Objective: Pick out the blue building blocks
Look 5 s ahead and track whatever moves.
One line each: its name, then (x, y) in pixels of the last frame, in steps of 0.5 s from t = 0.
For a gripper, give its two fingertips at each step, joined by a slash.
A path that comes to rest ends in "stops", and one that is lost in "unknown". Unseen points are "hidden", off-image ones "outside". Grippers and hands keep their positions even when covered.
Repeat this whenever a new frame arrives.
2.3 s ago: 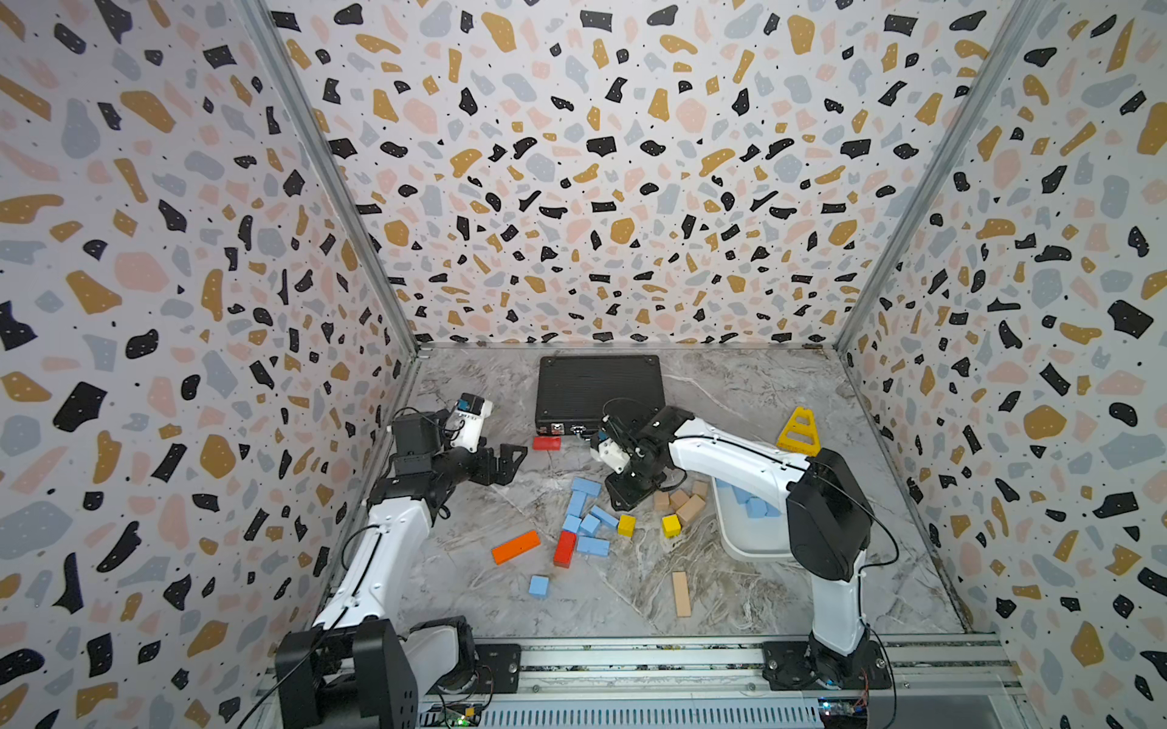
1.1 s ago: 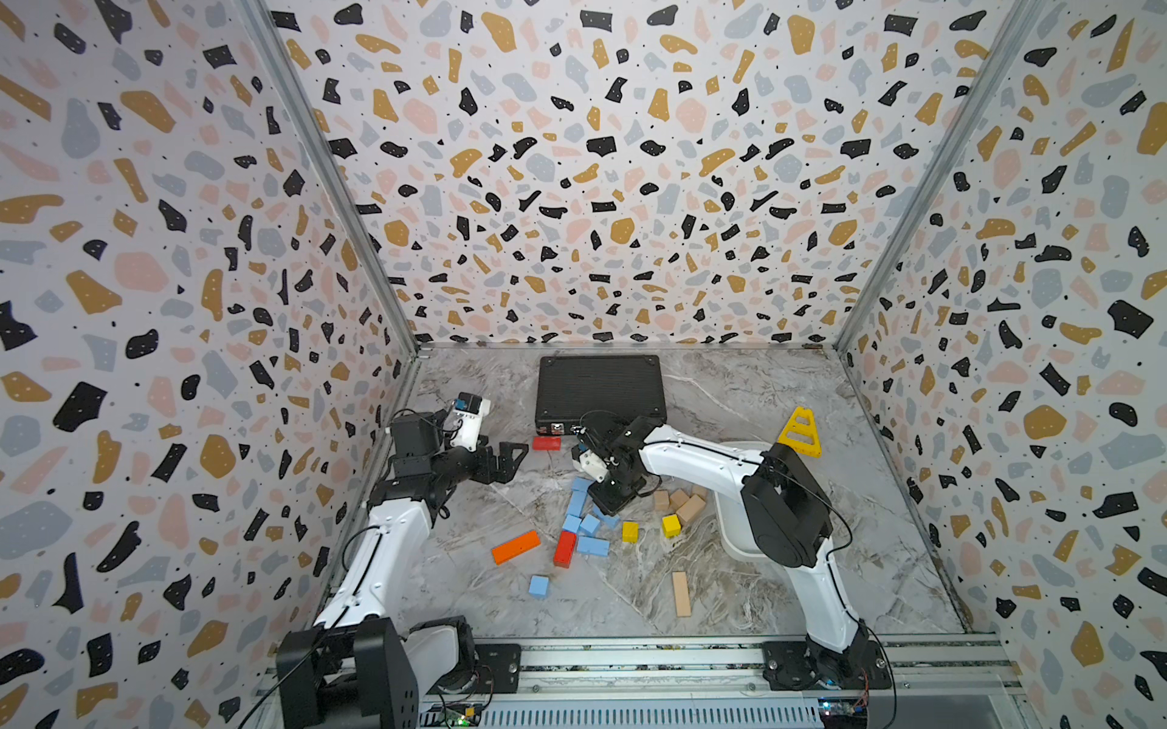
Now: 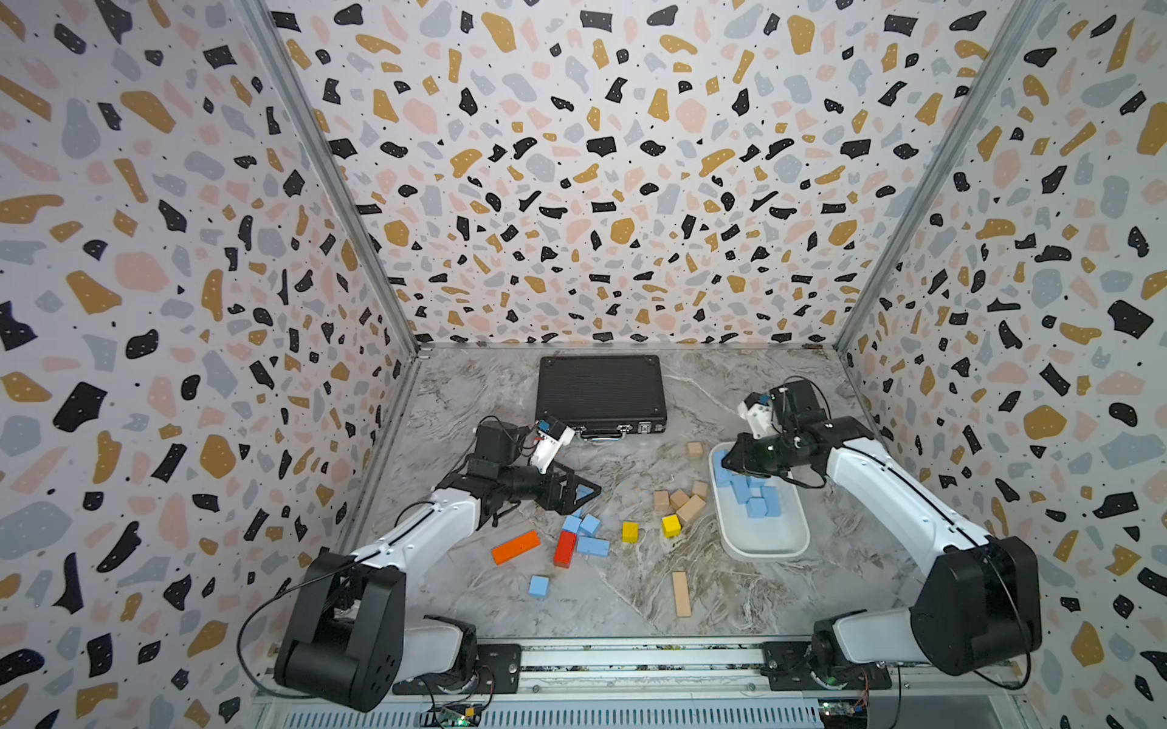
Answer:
light blue rectangular block: (728, 474) (732, 495) (728, 499) (728, 501) (728, 501) (728, 501) (728, 501) hidden hidden hidden hidden
left gripper: (602, 488)/(567, 514) (605, 492)/(571, 516) (604, 492)/(571, 516) (604, 492)/(571, 516) (590, 482)/(561, 507) (567, 464)/(544, 493) (538, 455)/(516, 488) (512, 453)/(496, 488) stops
right gripper: (722, 465)/(733, 472) (731, 491)/(738, 498) (726, 496)/(735, 503) (724, 498)/(734, 505) (713, 487)/(726, 495) (691, 470)/(705, 475) (634, 480)/(650, 487) (598, 513)/(613, 524) (583, 519)/(597, 533) stops

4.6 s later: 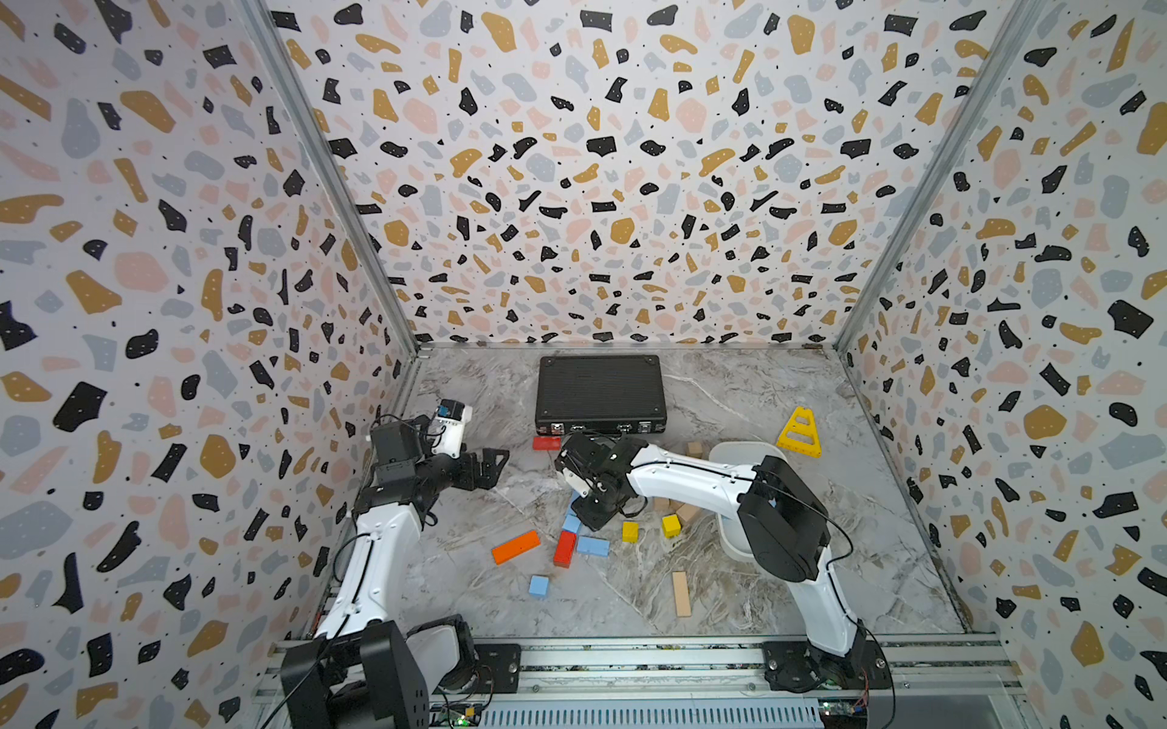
left gripper: (511, 450)/(492, 488) (512, 450)/(494, 488) (512, 450)/(494, 488) (522, 448)/(503, 484) (582, 452)/(549, 479) (621, 472)/(584, 490) (618, 483)/(582, 500) (618, 483)/(582, 501) (617, 484)/(582, 502) (607, 479)/(575, 499) (558, 451)/(539, 480)
right gripper: (582, 519)/(594, 530) (582, 519)/(594, 530) (583, 519)/(594, 530) (590, 511)/(603, 522) (681, 468)/(694, 476) (737, 503)/(749, 507) (735, 515)/(749, 518) (731, 524)/(746, 528) (727, 521)/(744, 525) (714, 514)/(732, 518) (655, 485)/(672, 493)

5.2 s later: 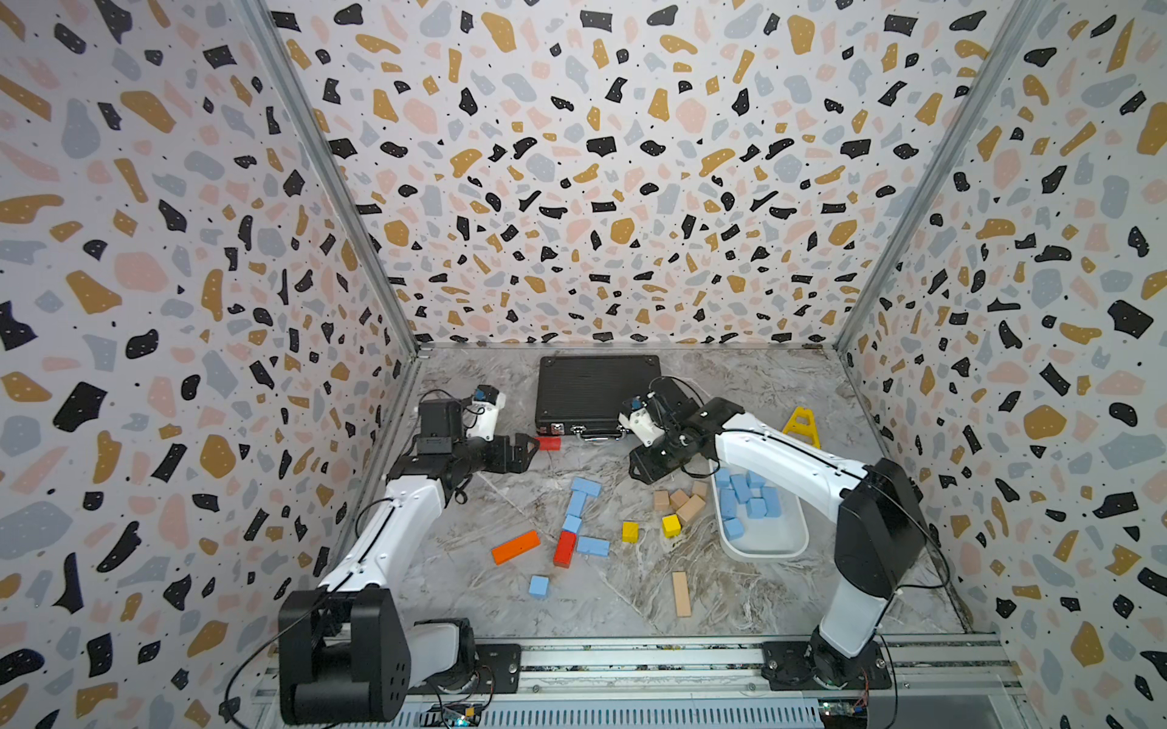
light blue rectangular block: (585, 487) (585, 487) (585, 487) (585, 487) (585, 487) (585, 487) (589, 483) hidden (744, 512) (751, 525) (749, 530)
left gripper: (538, 439)/(525, 472) (524, 433)/(511, 466) (523, 432)/(510, 465) (523, 432)/(511, 465) (524, 431)/(511, 465) (525, 430)/(511, 465) (525, 430)/(511, 465) (532, 434)/(517, 466) (560, 447)/(537, 476) (574, 454)/(547, 481) (574, 454)/(547, 481)
right gripper: (631, 474)/(647, 483) (599, 481)/(615, 491) (587, 487)/(603, 496) (583, 488)/(600, 496) (584, 489)/(599, 498) (584, 489)/(596, 498) (582, 483)/(593, 491) (588, 473)/(601, 482) (686, 499)/(700, 505) (742, 523)/(759, 527) (742, 530)/(757, 534)

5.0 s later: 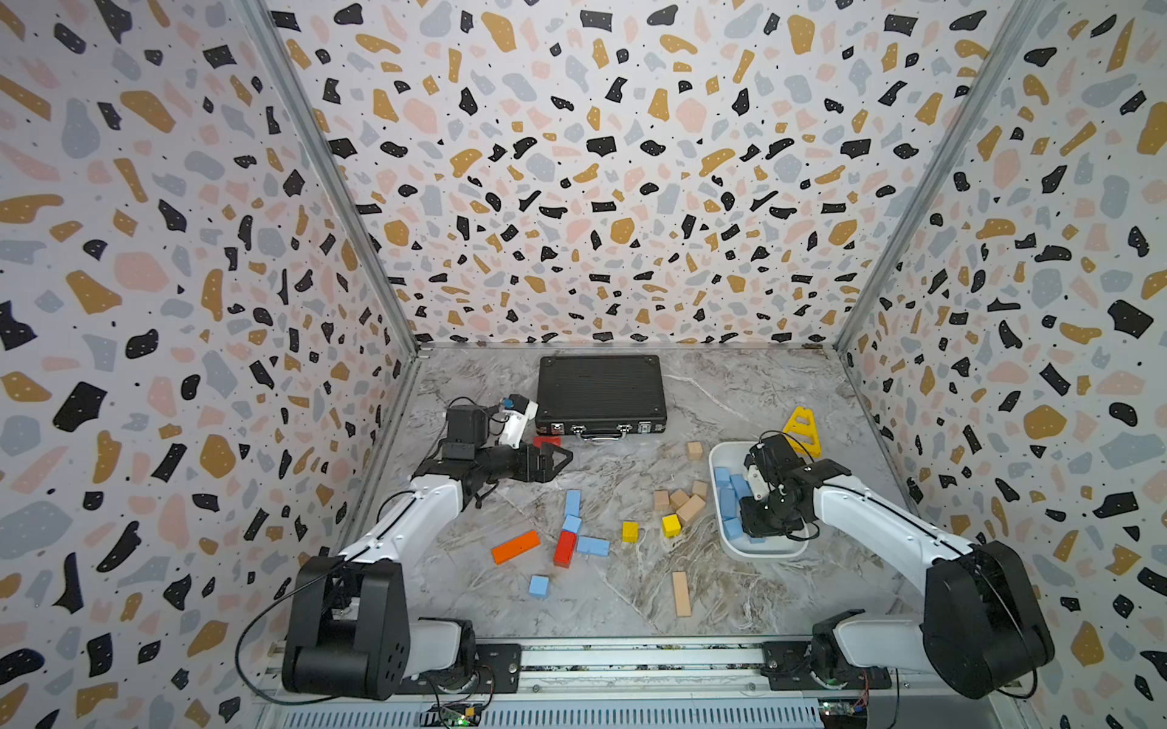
left gripper: (574, 454)/(547, 481) (574, 454)/(547, 481) (574, 454)/(548, 481) (574, 454)/(549, 481) (556, 448)/(534, 478) (537, 449)/(517, 482) (534, 482)/(504, 513) (529, 503)/(492, 535) (519, 508)/(485, 542) (511, 508)/(481, 543) (508, 507)/(480, 541)
right gripper: (742, 530)/(757, 534) (738, 529)/(757, 534) (735, 515)/(753, 523) (732, 502)/(748, 512) (682, 492)/(698, 502) (629, 485)/(646, 495) (610, 488)/(627, 498) (594, 490)/(612, 499) (586, 490)/(605, 499) (581, 490)/(599, 499) (568, 494)/(586, 502)

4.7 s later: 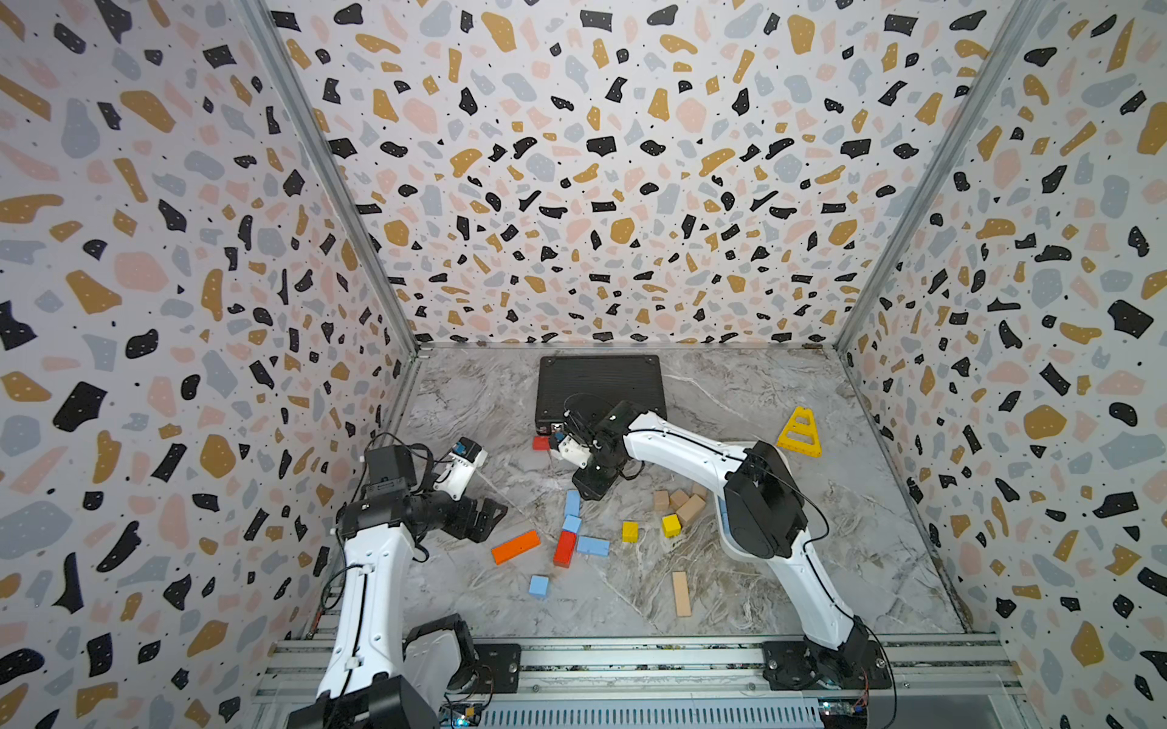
light blue rectangular block: (573, 501) (573, 501) (573, 501) (573, 501) (573, 501) (573, 501) hidden hidden hidden hidden (656, 450)
left gripper: (509, 507)/(480, 541) (507, 507)/(480, 541) (508, 505)/(480, 541) (509, 503)/(481, 540) (498, 487)/(481, 522) (497, 479)/(482, 514) (499, 479)/(483, 514) (500, 479)/(483, 514) (502, 479)/(485, 514) (516, 478)/(496, 512) (543, 476)/(514, 508)
right gripper: (578, 490)/(596, 499) (562, 496)/(580, 503) (560, 494)/(578, 503) (563, 492)/(581, 502) (563, 491)/(582, 494) (554, 506)/(579, 502) (551, 516)/(578, 510) (553, 516)/(578, 510) (554, 517)/(577, 510) (575, 500)/(599, 494) (631, 460)/(654, 457)

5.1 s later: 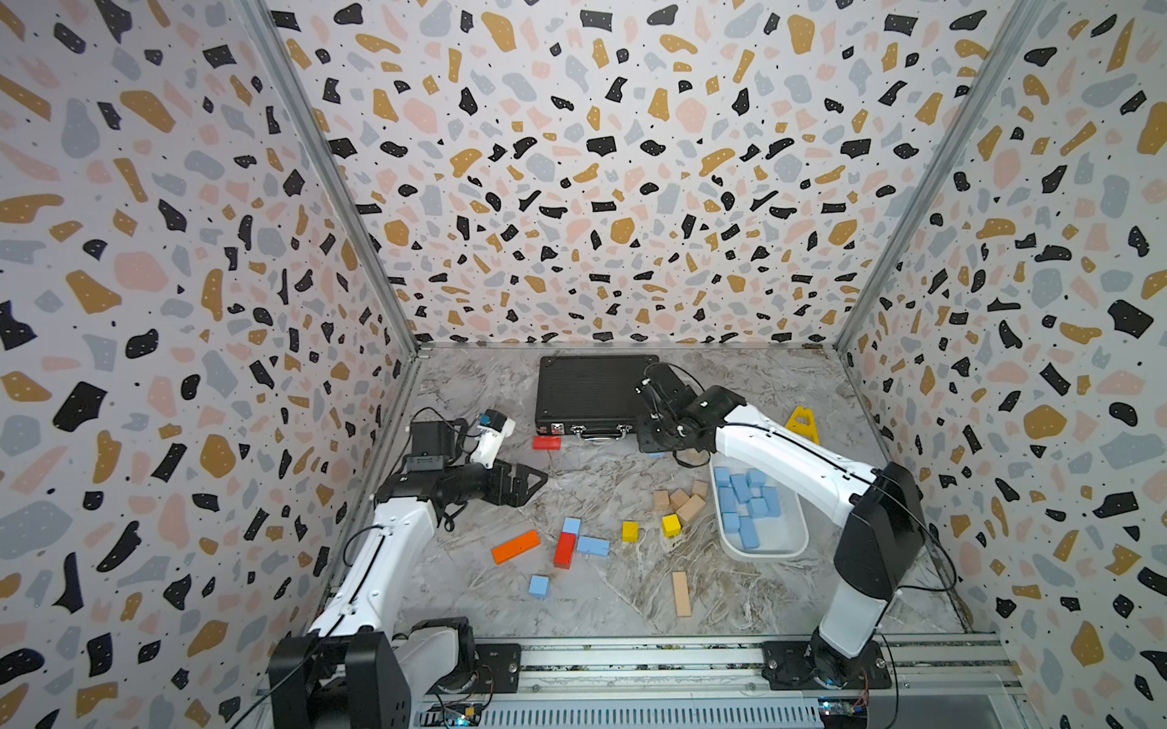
light blue rectangular block: (656, 450) (713, 485) (762, 518) (771, 534) stops
left gripper: (549, 476)/(518, 507) (568, 479)/(537, 507) (585, 481)/(553, 507) (588, 479)/(555, 507) (589, 479)/(556, 507) (588, 479)/(556, 507) (576, 476)/(547, 503) (544, 466)/(522, 496) (523, 460)/(505, 492) (516, 458)/(499, 492) (512, 457)/(496, 492)
right gripper: (642, 452)/(666, 450) (699, 481)/(722, 484) (747, 510)/(771, 516) (757, 527)/(781, 534) (760, 530)/(785, 539) (759, 530)/(787, 541) (742, 510)/(771, 517) (669, 514)/(694, 522) (617, 534)/(640, 542) (601, 545)/(625, 552) (591, 552)/(616, 558)

